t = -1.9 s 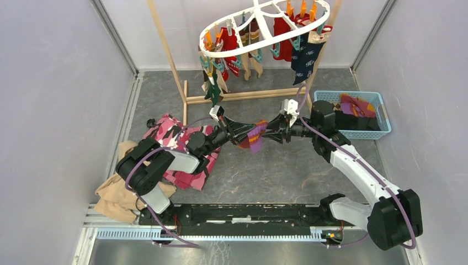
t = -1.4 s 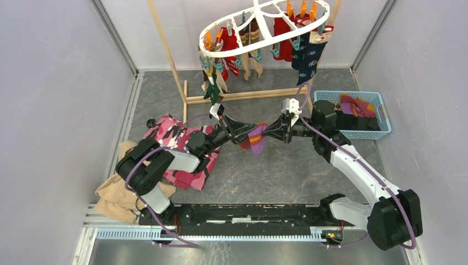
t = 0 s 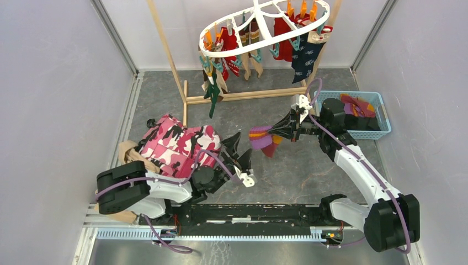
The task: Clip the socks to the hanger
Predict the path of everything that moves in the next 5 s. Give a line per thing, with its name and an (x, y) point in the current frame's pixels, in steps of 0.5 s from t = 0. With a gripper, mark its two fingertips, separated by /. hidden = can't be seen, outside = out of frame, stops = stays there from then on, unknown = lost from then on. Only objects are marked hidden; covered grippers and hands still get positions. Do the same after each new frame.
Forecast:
purple, orange and maroon striped sock: (265, 140) (267, 141) (269, 142) (264, 149) (259, 154) (260, 157) (262, 159) (263, 159) (265, 157) stops
robot's left gripper: (242, 133)/(252, 148) (251, 127)/(257, 139) (260, 134)/(260, 134) (260, 146)/(260, 146) (256, 151)/(256, 151) (260, 154)/(260, 154) (263, 152)/(263, 152) (261, 149)/(263, 154) (246, 145)/(252, 166) (255, 135)/(259, 147) (262, 143)/(262, 143)
robot's right gripper: (267, 130)/(267, 130) (267, 130)/(267, 130) (267, 130)/(267, 130) (268, 135)/(269, 125) (277, 134)/(275, 112) (272, 150)/(265, 127) (264, 151)/(260, 141) (263, 146)/(263, 146) (268, 142)/(268, 142) stops

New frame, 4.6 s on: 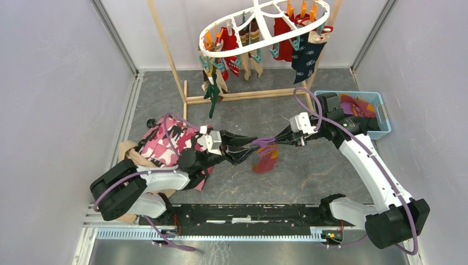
purple, orange and maroon striped sock: (266, 156) (266, 156) (262, 154) (254, 153) (253, 152) (253, 153) (253, 154) (254, 154) (266, 137) (275, 118) (278, 102)
robot's left gripper: (258, 138)/(260, 145) (262, 144)/(262, 144) (258, 139)/(258, 139) (256, 139)/(256, 139) (253, 138)/(253, 138) (253, 138)/(253, 138) (254, 139)/(254, 139) (255, 139)/(255, 139) (260, 133)/(260, 133) (277, 96)/(277, 96) (286, 82)/(286, 82)
robot's right gripper: (268, 141)/(268, 141) (269, 141)/(269, 141) (278, 131)/(278, 115) (286, 94)/(297, 68) (295, 52)/(315, 35) (286, 47)/(304, 36) (285, 44)/(298, 36) (287, 39)/(299, 32) (289, 36)/(295, 33) stops

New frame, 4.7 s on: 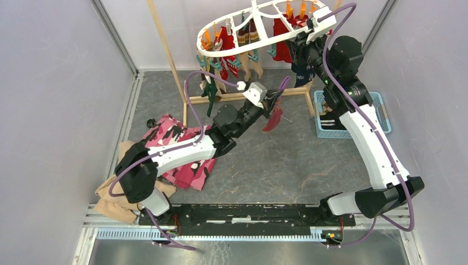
purple, orange and maroon striped sock: (276, 109) (280, 97) (282, 92) (282, 93) (283, 94) (286, 95) (288, 96) (289, 95) (285, 90) (282, 86) (283, 86)
robot's left gripper: (282, 89)/(282, 89) (286, 73)/(286, 73) (290, 67)/(290, 67) (292, 61)/(292, 61) (294, 67)/(294, 67) (296, 62)/(296, 62) (296, 61)/(296, 61) (296, 59)/(296, 59) (296, 60)/(296, 60) (279, 76)/(298, 85) (247, 124)/(262, 139)
robot's right gripper: (288, 39)/(294, 36) (287, 39)/(293, 37) (286, 40)/(292, 37) (285, 41)/(291, 38) (285, 41)/(291, 38) (285, 42)/(291, 39) (285, 42)/(291, 40) (285, 42)/(291, 39) (280, 44)/(297, 36) (286, 52)/(308, 40) (306, 87)/(325, 73)

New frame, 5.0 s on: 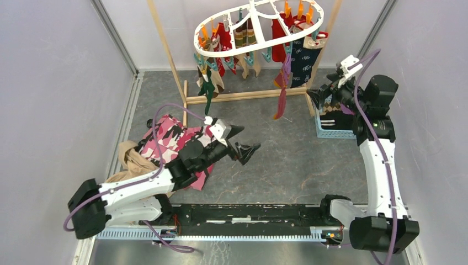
purple, orange and maroon striped sock: (283, 86) (280, 84) (278, 86) (277, 85) (275, 88) (274, 87) (272, 89) (269, 88) (268, 90) (265, 89) (263, 89)
robot's left gripper: (246, 127)/(260, 143) (227, 136)/(241, 154) (214, 138)/(229, 153) stops
robot's right gripper: (308, 90)/(327, 76) (330, 105)/(349, 98) (339, 100)/(352, 97) (339, 107)/(349, 104) (344, 107)/(348, 106) (344, 107)/(347, 106) (344, 107)/(347, 106) (343, 108)/(343, 108) (341, 105)/(344, 104) (353, 99)/(364, 93) (356, 101)/(356, 101)

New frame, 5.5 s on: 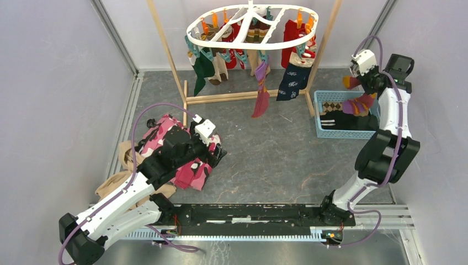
purple, orange and maroon striped sock: (261, 89) (259, 89) (257, 87) (254, 87) (252, 88) (249, 87) (247, 87) (244, 87) (241, 88) (239, 88) (236, 87)
purple, orange and maroon striped sock: (358, 98) (350, 89) (318, 102) (297, 122) (276, 142) (276, 144) (270, 161) (262, 168) (253, 161) (249, 158) (253, 158)
robot's left gripper: (211, 137)/(226, 151) (212, 138)/(227, 153) (225, 138)/(234, 158) (250, 157)/(260, 174) (264, 145)/(277, 160) (275, 150)/(275, 150) (274, 164)/(274, 164) (252, 157)/(252, 157) (248, 150)/(248, 150) (253, 152)/(253, 152) (249, 151)/(248, 149)
robot's right gripper: (363, 84)/(363, 84) (361, 65)/(361, 65) (320, 82)/(320, 82) (278, 126)/(278, 126) (275, 127)/(275, 127) (274, 129)/(274, 129) (275, 130)/(276, 125) (274, 144)/(274, 123) (265, 166)/(259, 147) (259, 154)/(258, 152) (260, 156)/(260, 156)

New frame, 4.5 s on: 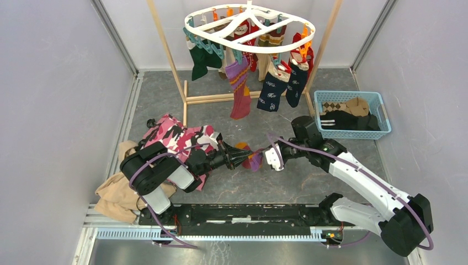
purple, orange and maroon striped sock: (239, 88) (236, 87) (234, 86) (231, 86) (229, 86) (226, 84) stops
purple, orange and maroon striped sock: (249, 157) (254, 159) (261, 157) (262, 156) (261, 154) (259, 156) (255, 161) (250, 163) (250, 159) stops
robot's left gripper: (253, 152)/(253, 152) (248, 151)/(248, 149) (241, 151)/(242, 149) (230, 149)/(239, 169) (242, 145)/(250, 164) (252, 146)/(252, 146) (253, 146)/(253, 146) (251, 149)/(251, 149) (241, 146)/(248, 167) (239, 138)/(247, 158) (249, 142)/(250, 147)
robot's right gripper: (258, 154)/(258, 153) (260, 155)/(260, 155) (268, 143)/(268, 143) (266, 142)/(266, 142) (264, 139)/(264, 139) (262, 139)/(262, 139) (259, 156)/(255, 140) (257, 148)/(256, 143) (255, 147)/(255, 147) stops

